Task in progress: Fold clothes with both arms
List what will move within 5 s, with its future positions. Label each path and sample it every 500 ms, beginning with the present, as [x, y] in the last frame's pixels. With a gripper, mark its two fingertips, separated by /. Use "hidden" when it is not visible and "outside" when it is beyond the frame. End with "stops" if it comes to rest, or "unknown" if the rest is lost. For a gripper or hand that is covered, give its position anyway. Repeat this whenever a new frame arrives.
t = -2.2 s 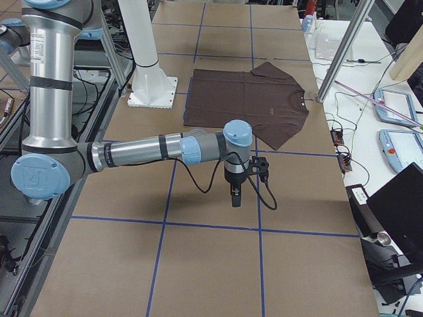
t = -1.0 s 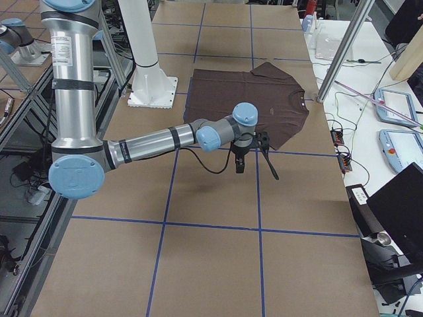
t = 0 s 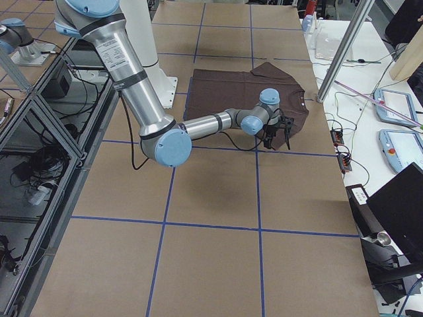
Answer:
robot's left gripper: outside outside outside outside outside outside outside outside outside [245, 1]/[242, 4] [256, 21]/[255, 24]
robot's right gripper: [273, 136]/[269, 148] [277, 141]/[272, 151] [277, 144]/[273, 152] [276, 148]/[274, 152] [277, 142]/[277, 143] [276, 121]/[276, 122] [277, 114]/[277, 115] [278, 115]/[278, 115] [273, 101]/[269, 110] [258, 85]/[252, 99] [251, 78]/[245, 92]

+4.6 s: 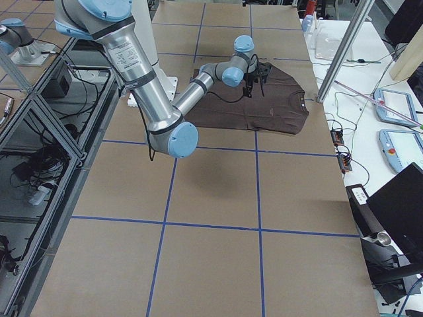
robot's left gripper: [246, 3]/[243, 6] [256, 23]/[256, 26] [262, 37]/[262, 42] [264, 52]/[265, 58] [265, 59]/[266, 65] [265, 61]/[266, 66] [266, 62]/[267, 65] [269, 64]/[269, 64] [272, 65]/[272, 65] [271, 73]/[271, 73] [273, 75]/[274, 76]
robot's right gripper: [256, 84]/[250, 97] [250, 77]/[244, 91] [251, 68]/[244, 83] [250, 68]/[244, 82] [252, 65]/[246, 80] [253, 67]/[247, 82] [253, 67]/[247, 82] [253, 67]/[247, 82] [254, 67]/[247, 82] [256, 67]/[248, 83] [257, 70]/[250, 85]

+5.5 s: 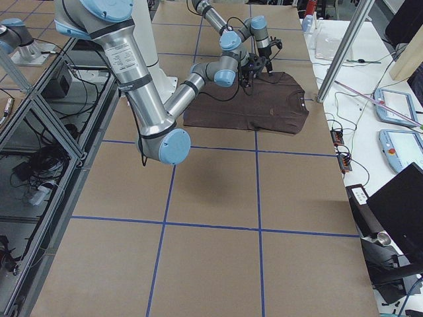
robot's left gripper: [269, 73]/[270, 75] [251, 64]/[252, 67] [231, 62]/[233, 64] [222, 58]/[224, 61] [221, 59]/[223, 62] [220, 61]/[222, 64] [220, 61]/[222, 64] [220, 61]/[222, 64] [220, 61]/[222, 64] [219, 61]/[222, 64] [208, 68]/[211, 71]
robot's right gripper: [257, 70]/[249, 86] [251, 75]/[243, 90] [229, 96]/[220, 109] [196, 117]/[187, 127] [185, 118]/[177, 125] [193, 119]/[186, 126] [194, 119]/[187, 126] [191, 122]/[184, 128] [188, 122]/[182, 127] [184, 123]/[184, 124] [184, 118]/[184, 118]

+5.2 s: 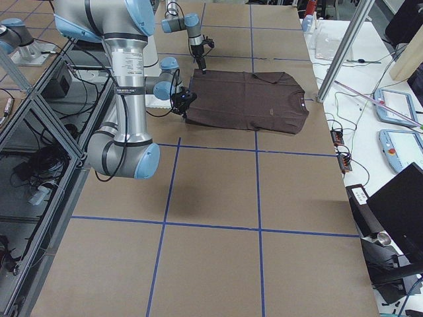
dark brown T-shirt: [246, 101] [246, 101] [246, 101] [246, 101] [246, 101] [246, 101] [244, 100] [236, 98] [233, 97] [243, 98] [251, 98]
robot's left gripper: [201, 70]/[204, 74] [197, 67]/[200, 73] [194, 66]/[197, 72] [193, 68]/[194, 72] [193, 69]/[194, 72] [194, 70]/[194, 70] [193, 67]/[193, 67] [181, 61]/[181, 61] [181, 57]/[181, 57] [212, 58]/[213, 58] [241, 57]/[241, 57]
robot's right gripper: [185, 117]/[184, 118] [185, 117]/[185, 117] [186, 118]/[186, 118] [186, 118]/[186, 118] [187, 118]/[186, 118] [187, 119]/[187, 119] [187, 118]/[187, 118] [176, 114]/[176, 114] [179, 107]/[179, 107] [213, 106]/[213, 106] [247, 114]/[247, 115]

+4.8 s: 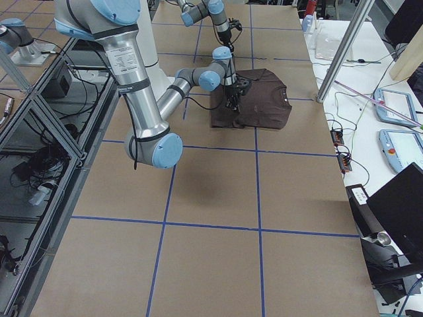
robot's left gripper: [232, 57]/[232, 57] [254, 60]/[254, 60] [262, 60]/[262, 60] [264, 62]/[264, 62] [264, 63]/[265, 64] [263, 63]/[264, 64] [259, 62]/[260, 63] [257, 60]/[258, 60] stops
robot's right gripper: [237, 112]/[237, 112] [259, 116]/[259, 117] [269, 119]/[269, 119] [273, 119]/[273, 119] [273, 121]/[273, 121] [267, 111]/[262, 119] [246, 110]/[239, 121] [236, 118]/[228, 127] [230, 122]/[223, 128] stops

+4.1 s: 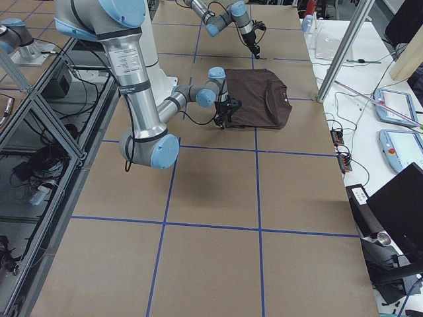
dark brown T-shirt: [256, 98] [256, 98] [256, 98] [256, 98] [256, 98] [256, 98] [250, 99] [244, 100] [239, 101] [224, 104] [208, 108]
robot's left gripper: [257, 58]/[258, 59] [257, 58]/[258, 59] [257, 58]/[258, 59] [257, 58]/[258, 59] [257, 58]/[258, 59] [257, 58]/[258, 58] [257, 58]/[258, 58] [257, 58]/[258, 58] [256, 56]/[257, 57] [248, 58]/[250, 59] [227, 60]/[230, 61]
robot's right gripper: [229, 122]/[223, 129] [228, 125]/[223, 131] [228, 123]/[224, 127] [226, 123]/[226, 123] [229, 121]/[225, 126] [231, 124]/[225, 129] [230, 126]/[226, 129] [228, 125]/[228, 125] [201, 104]/[200, 105] [159, 97]/[159, 97] [173, 93]/[165, 99]

